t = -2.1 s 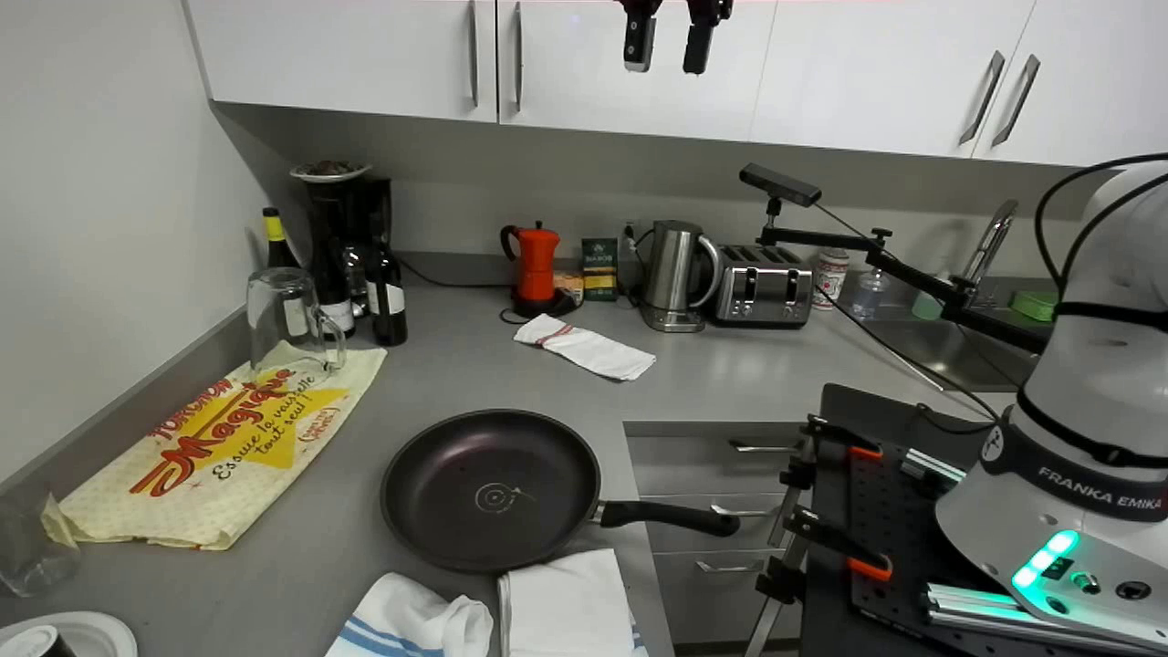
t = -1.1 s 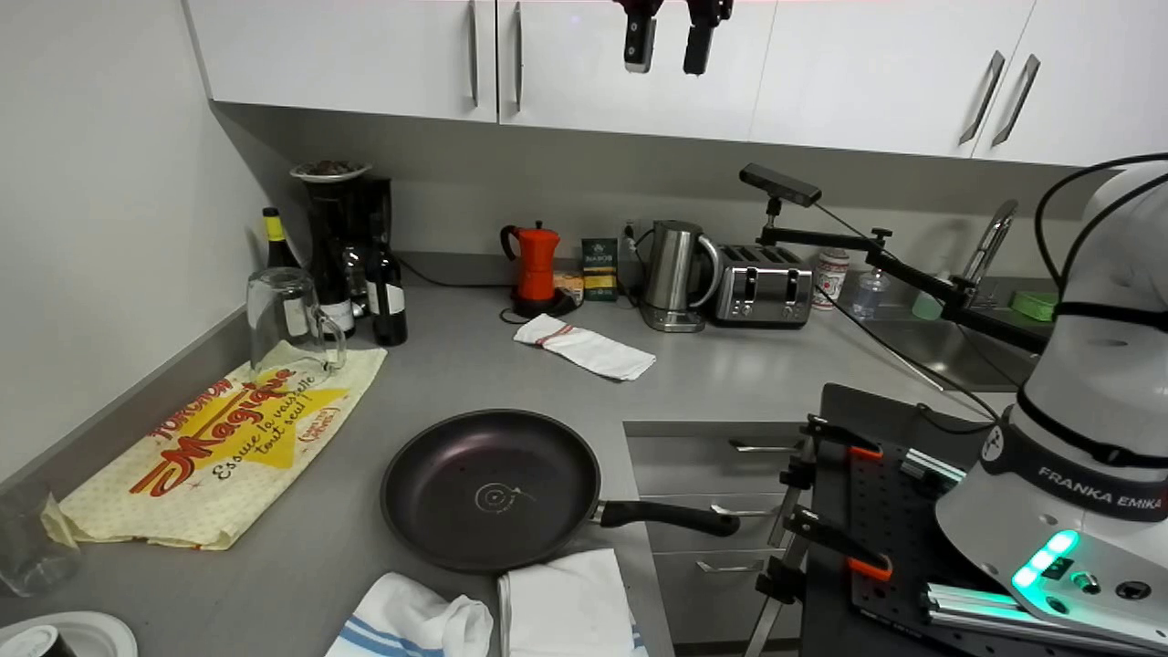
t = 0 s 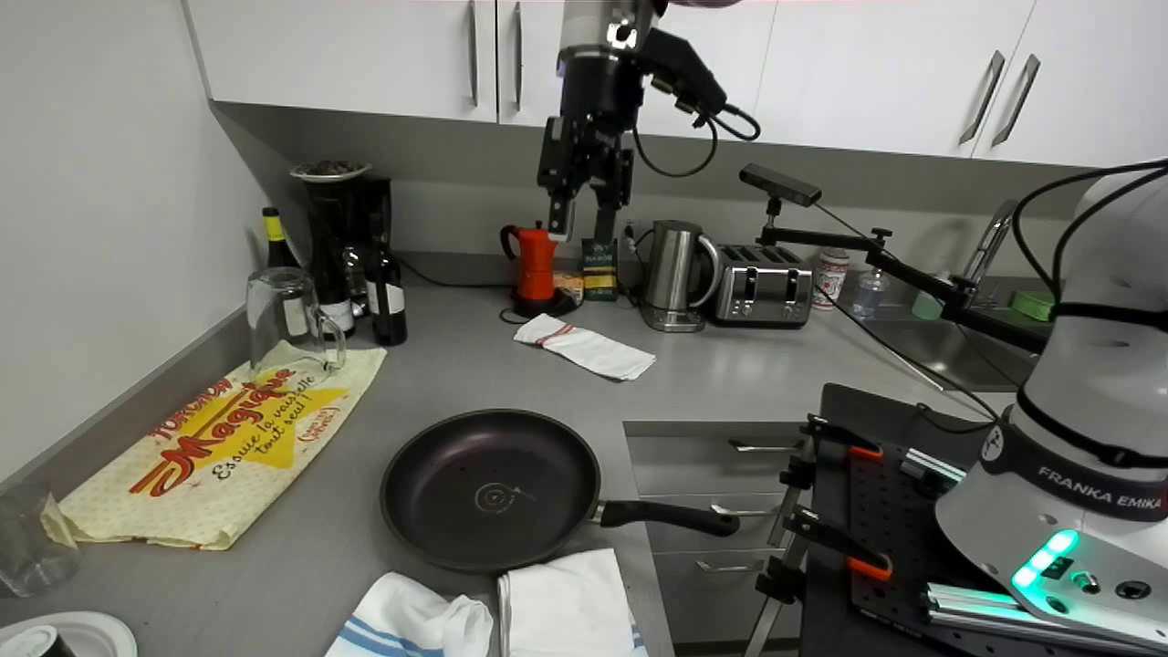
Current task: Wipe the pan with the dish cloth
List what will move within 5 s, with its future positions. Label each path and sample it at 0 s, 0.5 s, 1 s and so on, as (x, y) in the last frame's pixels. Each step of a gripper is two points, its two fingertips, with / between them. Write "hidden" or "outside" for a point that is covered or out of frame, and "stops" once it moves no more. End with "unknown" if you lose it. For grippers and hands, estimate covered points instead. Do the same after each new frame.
gripper: (601, 243)/(560, 241) (575, 331)/(544, 355) (523, 374)/(487, 406) (483, 408)/(444, 449) (446, 464)/(402, 523) (440, 523)/(394, 594) (444, 553)/(401, 625) (433, 570)/(389, 644) (439, 587)/outside (443, 605)/outside (427, 630)/outside

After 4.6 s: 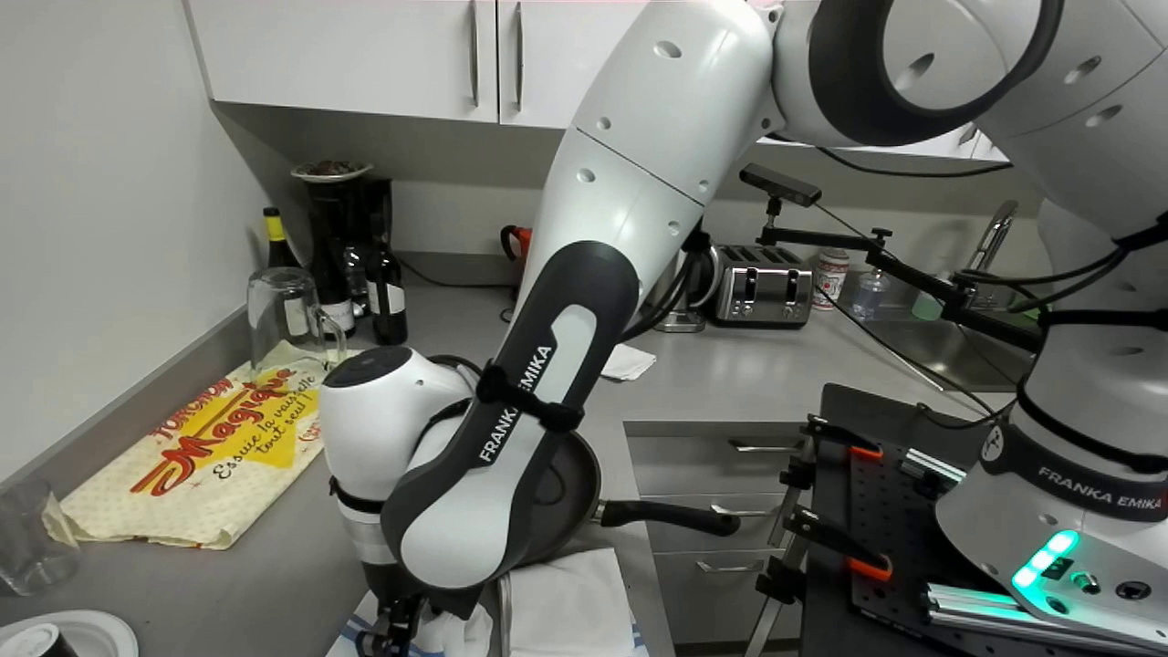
white cloth with blue stripes: (412, 633) (389, 630) (366, 626) (360, 567) (452, 414) (529, 357) (551, 373) (544, 395) (536, 417) (529, 433) (525, 446)
gripper: (440, 612)/outside (423, 634)/(410, 655) (392, 631)/(386, 639) (367, 523)/(359, 529) (460, 367)/(454, 370) (540, 328)/(535, 330) (559, 348)/(555, 350) (548, 370)/(544, 372) (542, 391)/(537, 393) (539, 407)/(535, 409) (535, 420)/(531, 424)

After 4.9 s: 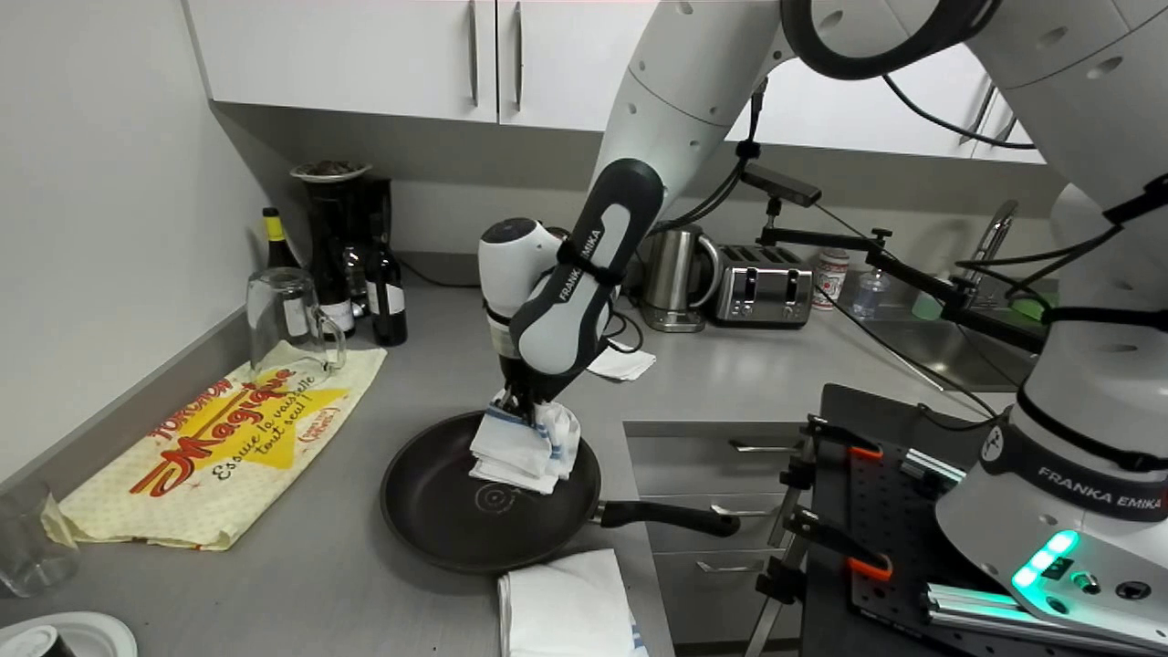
white cloth with blue stripes: (526, 445) (524, 449) (524, 449) (516, 465) (508, 481) (499, 497) (483, 506) (467, 516) (450, 524) (430, 527) (399, 533)
gripper: (534, 418)/(531, 422) (536, 426)/(533, 430) (536, 427)/(533, 431) (531, 437)/(528, 442) (529, 464)/(526, 468) (515, 479)/(511, 483) (493, 510)/(488, 514) (483, 514)/(477, 518) (471, 513)/(464, 515) (445, 499)/(437, 501) (396, 483)/(386, 486)

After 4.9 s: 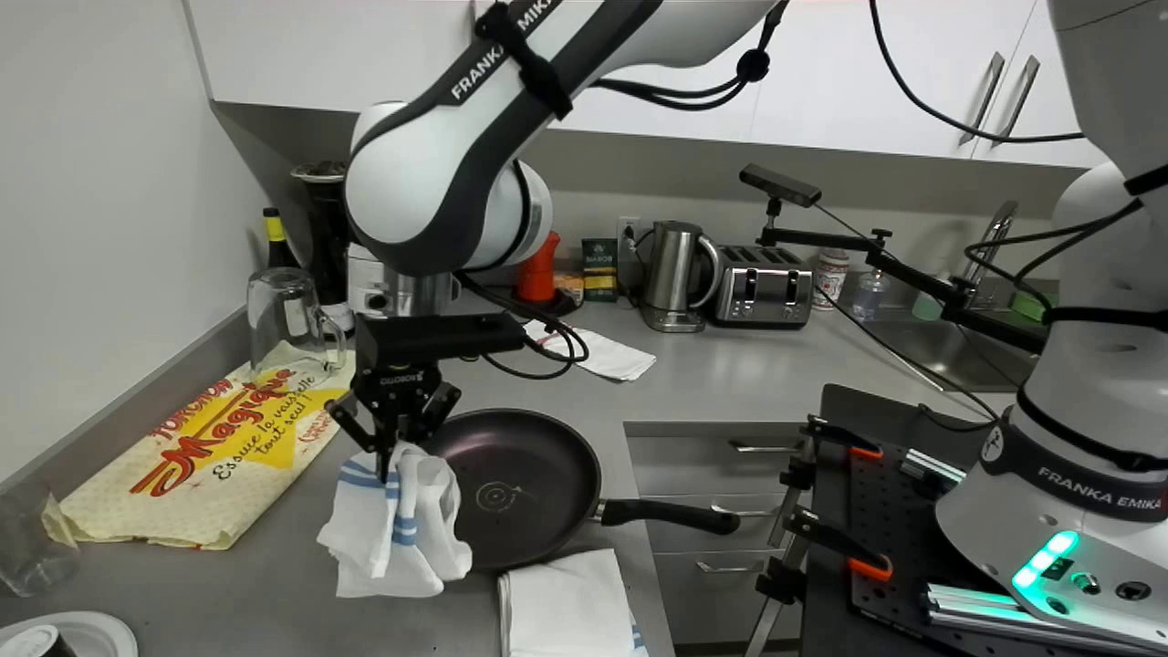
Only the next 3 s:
white cloth with blue stripes: (396, 522) (418, 608) (436, 622) (437, 623) (416, 613) (423, 618) (430, 623)
gripper: (402, 479)/(393, 482) (411, 571)/(402, 578) (462, 606)/(457, 614) (443, 591)/(438, 598) (422, 580)/(416, 587) (453, 599)/(423, 635) (455, 571)/(387, 643)

